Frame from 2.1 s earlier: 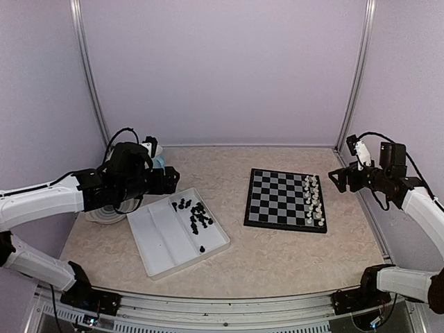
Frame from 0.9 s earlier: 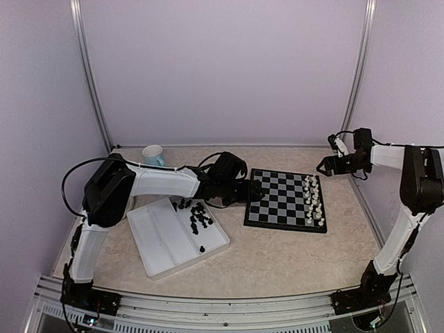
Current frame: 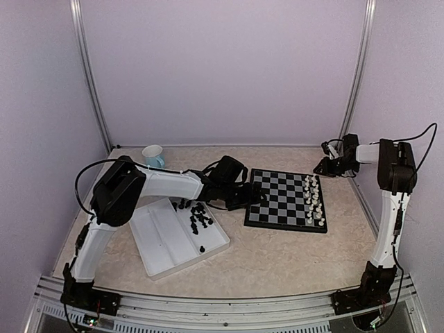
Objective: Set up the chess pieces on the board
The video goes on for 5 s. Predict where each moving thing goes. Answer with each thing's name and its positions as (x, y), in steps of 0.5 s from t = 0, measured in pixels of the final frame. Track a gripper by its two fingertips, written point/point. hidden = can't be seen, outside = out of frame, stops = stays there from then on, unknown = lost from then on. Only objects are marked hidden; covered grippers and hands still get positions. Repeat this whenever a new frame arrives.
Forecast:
chessboard: (285, 200) (288, 202) (288, 203) (289, 207) (291, 217) stops
black pawn: (202, 249) (202, 249) (202, 249) (202, 249) (201, 250) (197, 253) (197, 253) (196, 255) (197, 262) (201, 265) (201, 265)
black pawn: (210, 221) (210, 221) (210, 221) (210, 221) hidden (208, 225) (208, 225) (210, 229) (218, 237) (224, 241) hidden
black chess piece: (194, 228) (194, 228) (194, 228) (194, 228) (194, 229) (191, 231) (191, 231) (193, 233) (199, 239) (205, 242) hidden
small black chess piece: (201, 219) (201, 219) (201, 219) (201, 219) hidden hidden (199, 221) (201, 224) (209, 231) (216, 234) hidden
robot's left gripper: (247, 205)/(266, 200) (248, 212)/(268, 208) (246, 214)/(265, 211) (248, 217)/(267, 214) (249, 236)/(269, 237) (230, 209)/(254, 211) (150, 225)/(169, 222) (152, 236)/(161, 235) (166, 237)/(167, 237) (164, 230)/(187, 230) (130, 181)/(151, 170)
robot's right gripper: (315, 171)/(318, 172) (314, 174)/(317, 175) (315, 171)/(319, 172) (315, 178)/(316, 178) (317, 188)/(317, 188) (319, 178)/(324, 179) (319, 172)/(325, 170) (312, 175)/(319, 171) (297, 186)/(301, 180) (262, 221)/(261, 210) (215, 252)/(212, 240)

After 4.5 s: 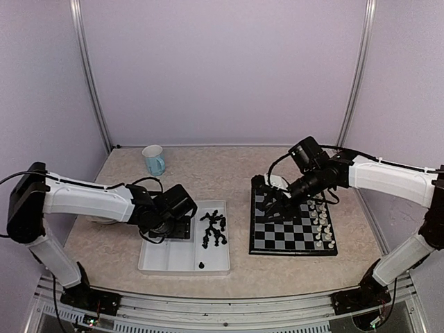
black pawn: (201, 265) (201, 265) (201, 265) (201, 265) (200, 265) (217, 248) (246, 219) (269, 238) (271, 244) stops
robot's left gripper: (164, 230)/(187, 230) (130, 181)/(151, 170) (128, 184)/(149, 175) (129, 186)/(150, 178) (130, 187)/(150, 179) (131, 188)/(151, 180) (165, 180)/(187, 180) (183, 188)/(205, 189) (184, 189)/(206, 190) (184, 189)/(206, 190) (174, 186)/(197, 187)
robot's right gripper: (262, 221)/(261, 210) (215, 252)/(212, 240) (205, 266)/(202, 257) (204, 266)/(203, 260) (202, 266)/(201, 261) (200, 263)/(200, 262) (243, 217)/(243, 216) (271, 240)/(271, 239) (272, 245)/(272, 244) (271, 246)/(271, 242) (262, 233)/(262, 224)

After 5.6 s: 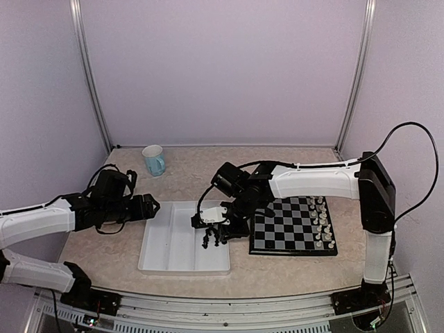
white divided tray: (185, 237) (187, 237) (191, 238) (193, 238) stops
black pawn: (224, 241) (225, 241) (226, 241) (226, 240) (226, 238) (225, 235) (225, 235) (225, 235) (226, 233) (228, 231) (259, 225)
robot's left gripper: (139, 210)/(159, 206) (141, 209)/(161, 206) (141, 209)/(161, 206) (141, 209)/(161, 205) (143, 207)/(163, 204) (145, 207)/(165, 204) (146, 206)/(166, 204) (146, 206)/(167, 204) (148, 207)/(168, 205) (152, 205)/(173, 203) (156, 202)/(177, 201)
robot's right gripper: (222, 240)/(221, 232) (223, 243)/(222, 236) (226, 243)/(225, 238) (229, 243)/(228, 241) (222, 238)/(222, 237) (221, 233)/(220, 225) (225, 234)/(224, 226) (226, 236)/(226, 233) (227, 234)/(227, 232) (228, 232)/(228, 230) (259, 221)/(259, 219)

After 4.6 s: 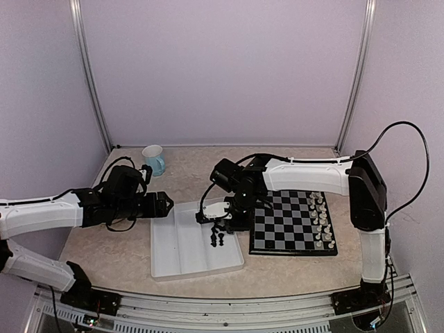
black pawn: (230, 230) (263, 224) (266, 230) (268, 235) stops
robot's left gripper: (152, 205)/(173, 203) (157, 202)/(178, 201) (159, 203)/(180, 202) (160, 204)/(181, 203) (160, 204)/(182, 203) (163, 205)/(184, 205) (163, 206)/(184, 206) (161, 207)/(182, 207) (159, 205)/(181, 205) (158, 205)/(179, 204) (156, 204)/(177, 203)
robot's right gripper: (230, 231)/(229, 229) (263, 226)/(263, 224) (266, 231)/(266, 229) (269, 236)/(268, 234) (268, 237)/(268, 230) (254, 211)/(254, 206) (227, 227)/(226, 223) (220, 223)/(219, 219) (210, 219)/(210, 212) (210, 224)/(209, 216) (208, 220)/(207, 213)

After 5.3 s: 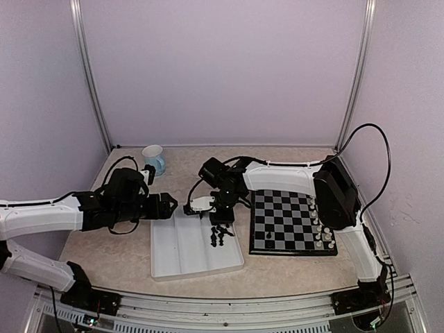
black chess piece: (214, 240) (214, 240) (214, 240) (214, 240) (213, 241) (212, 241) (214, 241) (214, 241) (215, 241) (218, 237) (214, 208)
robot's left gripper: (156, 204)/(177, 203) (158, 207)/(178, 206) (158, 207)/(178, 207) (159, 206)/(179, 206) (158, 207)/(179, 206) (160, 206)/(180, 205) (161, 208)/(181, 207) (161, 208)/(181, 207) (161, 207)/(181, 206) (164, 207)/(184, 206) (196, 208)/(208, 207)
robot's right gripper: (214, 225)/(213, 219) (223, 232)/(222, 226) (223, 242)/(222, 235) (224, 250)/(221, 240) (223, 249)/(220, 241) (229, 252)/(227, 248) (222, 243)/(219, 233) (215, 242)/(210, 230) (221, 248)/(218, 241) (224, 243)/(223, 239) (219, 213)/(218, 209)

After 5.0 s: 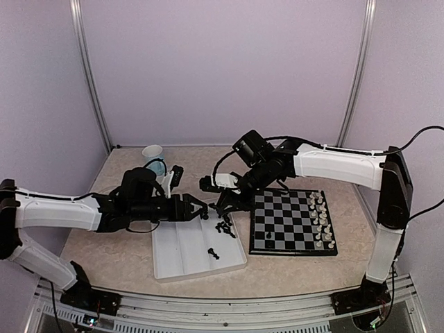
black chess piece: (214, 207) (214, 209) (213, 209) (214, 206) (216, 204) hidden hidden hidden hidden hidden (259, 235)
small black chess piece: hidden hidden hidden hidden (234, 201) (255, 194) (292, 181) (293, 180) (293, 180) (292, 181) (286, 184)
robot's left gripper: (194, 208)/(207, 207) (207, 211)/(215, 209) (214, 208)/(214, 208) (211, 205)/(212, 204) (210, 205)/(211, 205) (254, 197)/(255, 198) (265, 235)/(265, 235) (259, 234)/(260, 235) (259, 232)/(260, 233) (254, 230)/(266, 239) (241, 208)/(259, 217)
robot's right gripper: (219, 213)/(218, 208) (218, 215)/(217, 211) (218, 218)/(217, 210) (221, 223)/(220, 217) (225, 216)/(225, 214) (275, 186)/(275, 184) (293, 191)/(294, 189) (293, 189)/(294, 187) (293, 190)/(294, 188) (292, 191)/(293, 189) (290, 193)/(291, 192)

